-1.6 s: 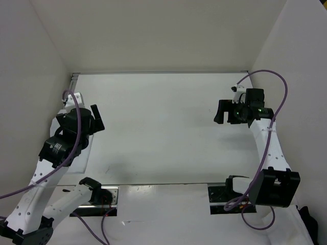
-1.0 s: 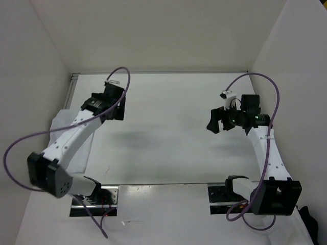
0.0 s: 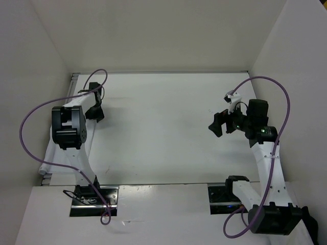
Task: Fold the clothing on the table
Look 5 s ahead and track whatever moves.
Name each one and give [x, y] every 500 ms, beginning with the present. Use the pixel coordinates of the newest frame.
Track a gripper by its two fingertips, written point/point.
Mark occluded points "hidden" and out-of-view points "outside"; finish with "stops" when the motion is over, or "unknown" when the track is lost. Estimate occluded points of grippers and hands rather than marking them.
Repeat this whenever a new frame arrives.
white cloth garment: [69, 142] [95, 135] [121, 128] [142, 122] [138, 120] [133, 118] [128, 115] [128, 115] [128, 115] [133, 117] [155, 125]
robot's left gripper: [85, 124]/[96, 122] [118, 118]/[118, 118] [123, 104]/[139, 105] [142, 123]/[155, 126] [151, 136]/[151, 136] [136, 134]/[136, 134] [131, 119]/[147, 117] [147, 135]/[159, 132] [148, 131]/[161, 129] [159, 130]/[159, 130] [176, 152]/[176, 152]
robot's right gripper: [209, 126]/[223, 118] [211, 126]/[225, 117] [213, 125]/[227, 117] [212, 124]/[227, 116] [213, 124]/[228, 115] [213, 124]/[228, 115] [213, 124]/[228, 115] [213, 125]/[228, 115] [213, 125]/[228, 115] [213, 125]/[228, 115] [220, 119]/[238, 112]

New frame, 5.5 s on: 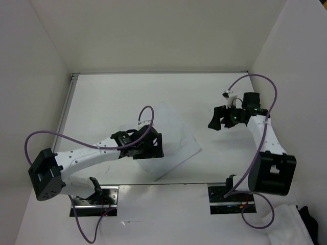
white cloth garment: [160, 141] [160, 141] [160, 135] [159, 129] [159, 123] stops
robot's left gripper: [146, 157]/[163, 155] [145, 171]/[157, 162] [151, 178]/[163, 171] [154, 167]/[154, 167] [140, 151]/[144, 149] [131, 151]/[141, 142] [127, 155]/[140, 143] [127, 163]/[140, 152] [137, 160]/[149, 151] [136, 158]/[144, 152] [137, 154]/[142, 151]
robot's right gripper: [208, 126]/[220, 122] [196, 135]/[206, 133] [196, 136]/[207, 133] [194, 142]/[202, 138] [192, 141]/[201, 137] [197, 129]/[208, 121] [203, 126]/[215, 120] [190, 137]/[199, 135] [186, 139]/[195, 136] [187, 138]/[195, 136] [188, 137]/[197, 135]

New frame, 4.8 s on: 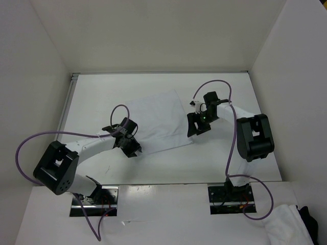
white cloth garment: [159, 123] [159, 123] [159, 123] [159, 123] [159, 123] [159, 123] [159, 123] [159, 124] [160, 131] [160, 135] [159, 134]
robot's left gripper: [136, 155]/[141, 152] [139, 156]/[143, 153] [140, 155]/[143, 153] [138, 155]/[142, 153] [137, 155]/[141, 152] [136, 154]/[140, 152] [140, 153]/[140, 152] [138, 150]/[138, 150] [135, 153]/[135, 153] [140, 145]/[140, 145] [131, 137]/[131, 137]
robot's right gripper: [188, 136]/[196, 134] [189, 137]/[197, 136] [186, 141]/[193, 139] [188, 141]/[191, 140] [187, 141]/[192, 140] [188, 140]/[192, 139] [189, 140]/[191, 140] [192, 135]/[192, 135] [200, 140]/[200, 140] [190, 134]/[190, 134] [189, 123]/[189, 123]

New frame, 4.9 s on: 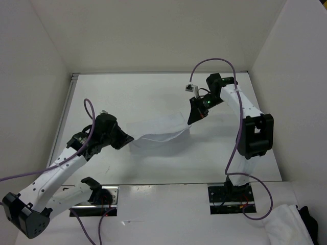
white cloth garment: [159, 134] [158, 131] [159, 130] [158, 113] [157, 100] [160, 135] [160, 132] [156, 132] stops
robot's left gripper: [133, 138]/[133, 138] [129, 131]/[129, 131] [130, 129]/[130, 129] [130, 116]/[130, 116] [125, 95]/[125, 95] [130, 143]/[130, 143] [131, 140]/[131, 140] [129, 141]/[129, 141] [129, 141]/[129, 141] [119, 136]/[126, 128] [122, 127]/[127, 123]
robot's right gripper: [188, 123]/[188, 123] [187, 120]/[187, 120] [190, 123]/[190, 123] [187, 106]/[187, 106] [191, 99]/[191, 99] [200, 141]/[200, 141] [196, 124]/[196, 124] [184, 109]/[184, 109] [177, 110]/[177, 110] [171, 104]/[175, 103] [176, 99]/[180, 94]

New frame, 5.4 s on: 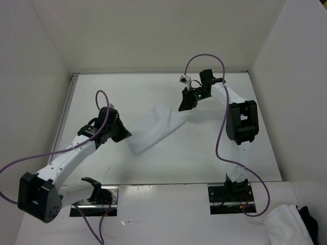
robot's left gripper: [131, 135]/[131, 134] [144, 132]/[146, 131] [142, 134]/[145, 133] [142, 135]/[144, 134] [142, 135]/[144, 134] [141, 137]/[143, 136] [146, 127]/[147, 126] [168, 137]/[168, 137] [171, 139]/[171, 139] [171, 139]/[171, 139] [169, 127]/[169, 127]
robot's right gripper: [178, 110]/[179, 109] [174, 111]/[178, 106] [167, 109]/[173, 104] [168, 109]/[172, 105] [165, 111]/[168, 108] [167, 110]/[167, 110] [171, 110]/[171, 110] [171, 109]/[171, 109] [174, 110]/[180, 106] [176, 119]/[176, 119] [181, 134]/[181, 134]

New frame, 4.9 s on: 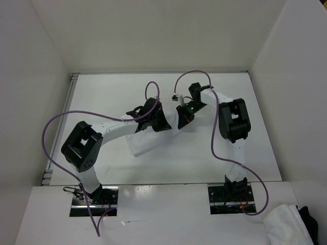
white cloth garment: [155, 131] [155, 131] [155, 131] [157, 131] [162, 131] [166, 131] [167, 131] [167, 132] [167, 131] [168, 126] [168, 123]
robot's left gripper: [170, 128]/[170, 128] [163, 132]/[163, 132] [163, 132]/[163, 132] [163, 132]/[163, 132] [159, 131]/[159, 131] [153, 124]/[153, 124] [137, 140]/[137, 140] [134, 145]/[134, 145] [137, 145]/[137, 145] [147, 141]/[147, 141] [157, 138]/[157, 138]
robot's right gripper: [178, 129]/[178, 129] [182, 137]/[182, 137] [175, 132]/[175, 132] [174, 130]/[174, 130] [180, 135]/[182, 136] [190, 115]/[196, 114] [190, 118]/[195, 117] [185, 122]/[187, 121] [188, 122]/[188, 122] [183, 111]/[183, 111] [166, 114]/[166, 114]

